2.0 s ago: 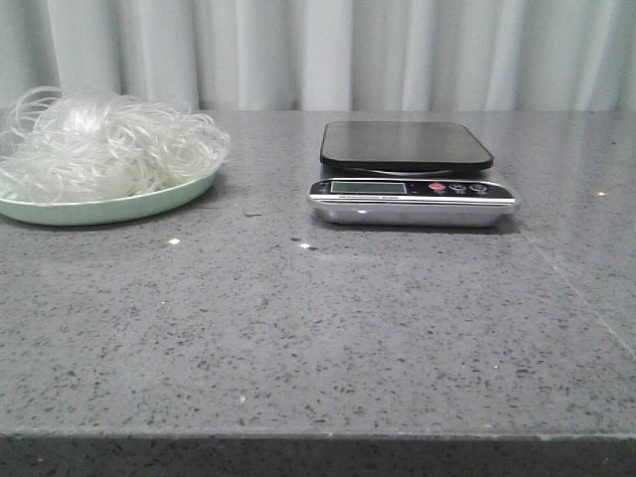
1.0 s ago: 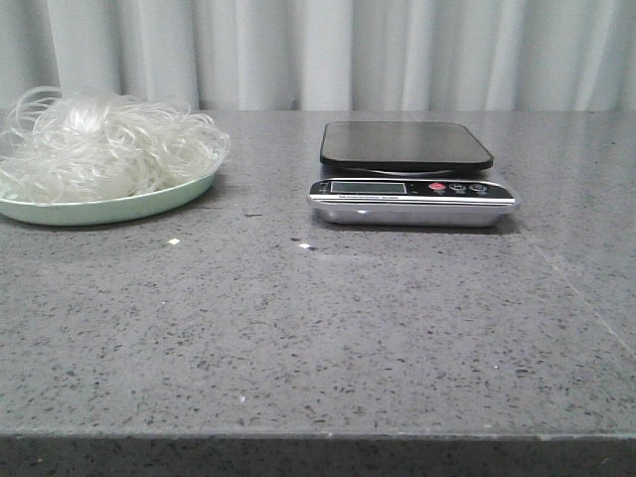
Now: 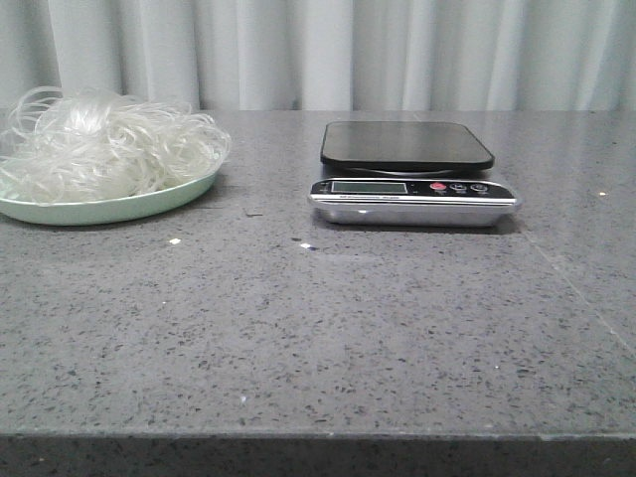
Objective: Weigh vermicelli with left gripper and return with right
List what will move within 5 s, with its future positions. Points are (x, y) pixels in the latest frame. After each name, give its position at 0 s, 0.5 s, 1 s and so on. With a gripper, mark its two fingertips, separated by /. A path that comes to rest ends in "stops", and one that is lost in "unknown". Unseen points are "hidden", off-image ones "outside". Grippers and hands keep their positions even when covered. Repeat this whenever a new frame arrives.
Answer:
white vermicelli bundle: (109, 151) (109, 151) (109, 151) (109, 154) (109, 155) (114, 112) (196, 43) (395, 48) (402, 96) (403, 105) (404, 104)
left gripper: outside outside outside outside (69, 141)/(141, 148) (89, 85)/(127, 90) (91, 3)/(126, 8) outside (378, 80)/(412, 84) outside outside

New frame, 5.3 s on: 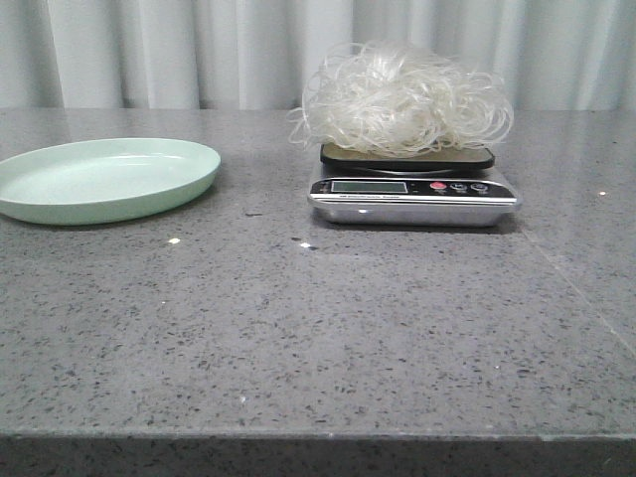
white vermicelli bundle: (404, 103) (404, 103) (404, 103) (404, 103) (404, 103) (404, 103) (404, 105) (403, 106) (405, 96) (364, 50) (187, 1)
right gripper: outside outside outside outside outside outside (361, 94)/(431, 84) (369, 97)/(425, 88) (379, 78)/(423, 70) (385, 58)/(425, 52) outside

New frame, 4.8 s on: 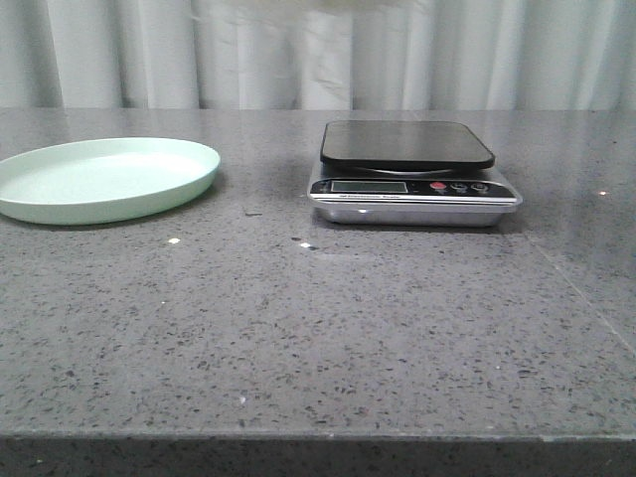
white vermicelli bundle: (308, 1) (128, 59) (112, 148) stops
right gripper: outside outside (78, 97)/(134, 92) (59, 53)/(150, 54) outside outside outside outside outside outside outside

